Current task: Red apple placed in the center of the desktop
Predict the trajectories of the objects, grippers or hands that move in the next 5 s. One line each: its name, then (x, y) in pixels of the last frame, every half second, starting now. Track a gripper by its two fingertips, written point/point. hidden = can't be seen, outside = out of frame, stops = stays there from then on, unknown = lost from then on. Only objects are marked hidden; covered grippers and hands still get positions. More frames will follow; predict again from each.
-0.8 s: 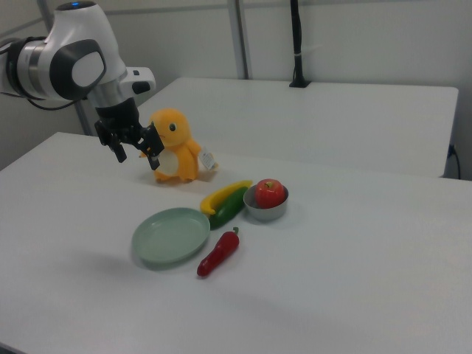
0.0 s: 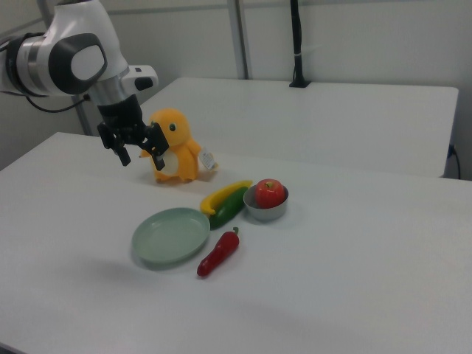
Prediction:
gripper: (162, 168)/(131, 164) (198, 163)/(168, 158) (243, 171)/(214, 168) (271, 174)/(242, 172) (278, 179)/(249, 178) (277, 178)/(248, 181) (282, 187)/(252, 191) (285, 188)/(255, 192) (286, 189)/(258, 193) (284, 189)/(263, 193) (285, 182)/(264, 186)

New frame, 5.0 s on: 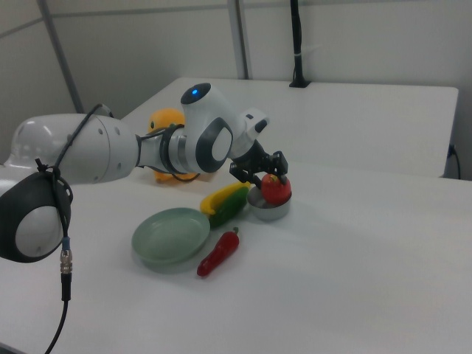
red apple: (276, 190) (267, 177) (216, 178) (157, 182) (134, 191) (128, 204) (123, 217) (119, 222) stops
gripper: (285, 182)/(264, 186) (278, 170)/(256, 175) (233, 166)/(210, 170) (165, 170)/(141, 173) (129, 185)/(105, 189) (121, 208)/(97, 211) (134, 208)/(109, 212) (135, 201)/(103, 206) (142, 176)/(110, 180) (162, 163)/(133, 162) (187, 152)/(159, 144)

